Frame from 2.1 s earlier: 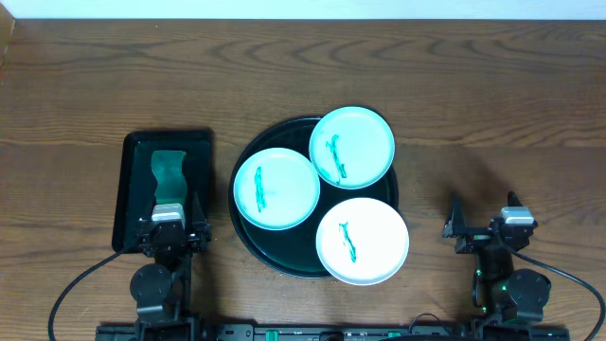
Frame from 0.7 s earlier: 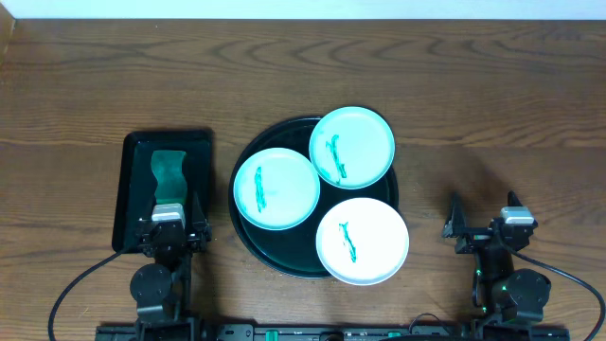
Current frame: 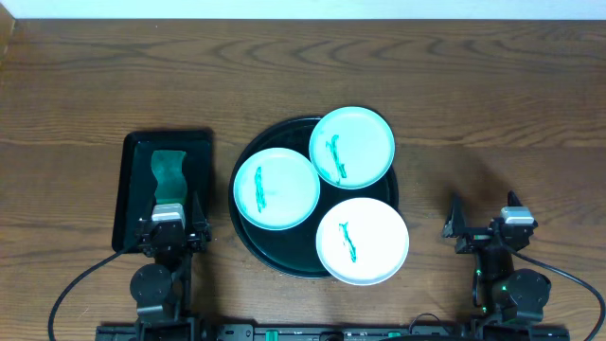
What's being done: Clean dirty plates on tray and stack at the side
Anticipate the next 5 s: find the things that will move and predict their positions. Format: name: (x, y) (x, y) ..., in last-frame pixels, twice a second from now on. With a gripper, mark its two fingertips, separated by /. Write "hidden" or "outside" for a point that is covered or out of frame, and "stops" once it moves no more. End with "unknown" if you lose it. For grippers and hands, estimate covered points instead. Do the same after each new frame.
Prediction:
robot's left gripper: (156, 195)/(195, 193) (161, 194)/(199, 193) (154, 171)/(194, 173) (161, 167)/(200, 169) (181, 165)/(216, 165) (151, 167)/(187, 158) (133, 175)/(172, 165) (135, 178)/(172, 167) (134, 178)/(171, 167) (135, 177)/(171, 167) (155, 176)/(182, 171)
robot's right gripper: (455, 193)/(507, 194) (445, 195)/(496, 190) (449, 184)/(502, 176) (438, 153)/(483, 149) (418, 139)/(451, 142) (370, 139)/(401, 144) (332, 143)/(361, 145) (310, 163)/(329, 163) (313, 186)/(322, 185) (315, 186)/(317, 186) (316, 186)/(316, 186)

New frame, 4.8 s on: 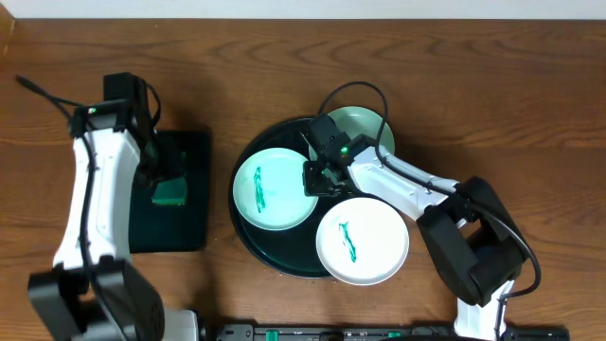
green sponge: (169, 177) (169, 177) (170, 178) (169, 180) (171, 172) (209, 172) (259, 189) (278, 191) (259, 188) (264, 175) (165, 152)
robot's left gripper: (145, 180)/(176, 171) (160, 168)/(181, 165) (170, 178)/(172, 177) (162, 175)/(164, 174) (161, 170)/(164, 169) (219, 160)/(221, 160) (253, 191)/(255, 190) (280, 191)/(281, 191) (255, 189)/(258, 188) (264, 172)/(266, 172) (160, 144)/(163, 143)

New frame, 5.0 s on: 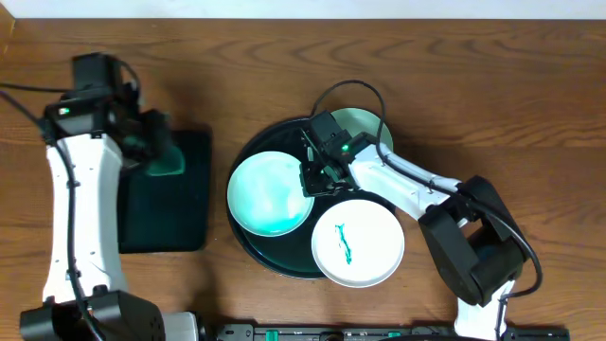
green sponge: (165, 152) (142, 157) stops
mint green plate: (271, 193) (279, 178) (287, 148) (278, 157) (368, 133) (436, 134) (443, 159) stops
robot's left gripper: (160, 144)/(163, 143) (133, 152)/(135, 151) stops
robot's right gripper: (310, 186)/(310, 186) (315, 160)/(315, 160) (320, 144)/(320, 144) (302, 153)/(302, 153) (417, 109)/(417, 109) (505, 155)/(505, 155) (481, 172)/(483, 173) (477, 143)/(491, 148) (430, 121)/(445, 122) (387, 130)/(399, 129) (381, 137)/(381, 137)

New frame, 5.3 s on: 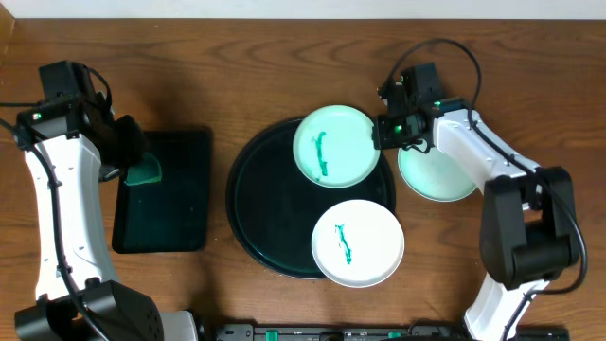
green sponge: (143, 159) (156, 157) (203, 159) (255, 177) (278, 187) (282, 188) (281, 187) (279, 187) (277, 187) (276, 188) (262, 185)
mint green plate: (336, 146) (295, 174) (284, 187) stops
robot's left gripper: (134, 154)/(136, 153) (139, 152)/(141, 151) (204, 150)/(207, 149) (258, 179)/(260, 178) (276, 188)/(278, 188) (283, 189)/(284, 189) (277, 187)/(279, 187) (277, 187)/(279, 187) (271, 190)/(273, 190) (273, 189)/(275, 189) (258, 191)/(260, 191)
robot's right gripper: (373, 136)/(373, 136) (321, 171)/(321, 171) stops

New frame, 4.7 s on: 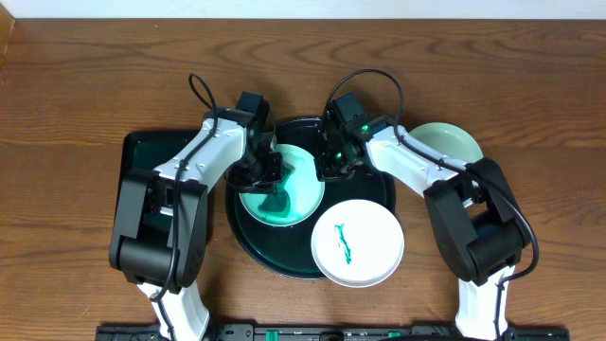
green sponge: (276, 188) (254, 183) (207, 185) (160, 187) (163, 187) (166, 185) (167, 184) (168, 184) (166, 183) (160, 178) (160, 178)
mint green plate: (281, 185) (281, 185) (281, 185) (281, 185) (281, 185) (280, 185) (284, 171) (291, 151) (294, 139) (411, 119) (437, 153)
robot's left gripper: (273, 190)/(275, 189) (245, 185)/(247, 185) (174, 173)/(176, 173) (154, 184)/(156, 183) (157, 183)/(159, 182) (160, 183)/(162, 182) (161, 182)/(163, 181) (161, 181)/(163, 180) (159, 179)/(161, 178) (152, 175)/(155, 174) (152, 176)/(155, 175)
robot's right gripper: (319, 173)/(319, 173) (319, 174)/(319, 174) (321, 170)/(321, 170) (321, 145)/(325, 143) (317, 168)/(328, 167) (317, 177)/(317, 177) (323, 160)/(323, 160) (327, 141)/(327, 141) (336, 129)/(336, 129) (469, 125)/(469, 125) (479, 163)/(479, 163)

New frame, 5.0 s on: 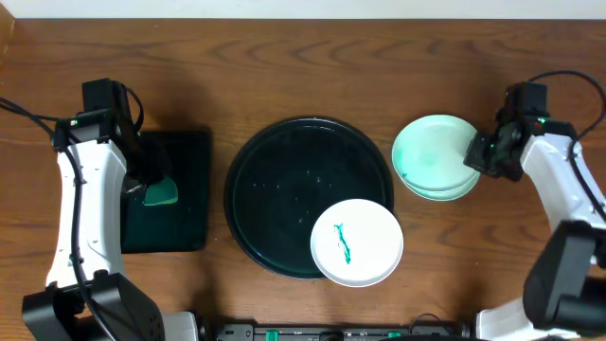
green sponge: (160, 178) (160, 179) (159, 179) (159, 179) (159, 179) (159, 179) (159, 179) (195, 161) (247, 141) (284, 162) (307, 175)
white plate: (357, 242) (357, 242) (357, 242) (357, 242) (357, 242) (349, 240) (346, 238) (316, 200) (298, 178) stops
robot's left gripper: (152, 176)/(155, 175) (153, 176)/(155, 175) (153, 177)/(155, 176) (153, 177)/(155, 176) (153, 177)/(155, 176) (153, 177)/(155, 176) (153, 177)/(155, 176) (166, 168)/(168, 167) (243, 139)/(246, 138) (279, 165)/(281, 165) (297, 185)/(299, 185)
robot's right gripper: (479, 163)/(479, 163) (469, 168)/(486, 175) (431, 143)/(451, 148) (399, 194)/(418, 195) (396, 234)/(401, 234) (383, 228)/(391, 228) (386, 226)/(386, 226) (344, 166)/(344, 166) (337, 174)/(337, 174) stops

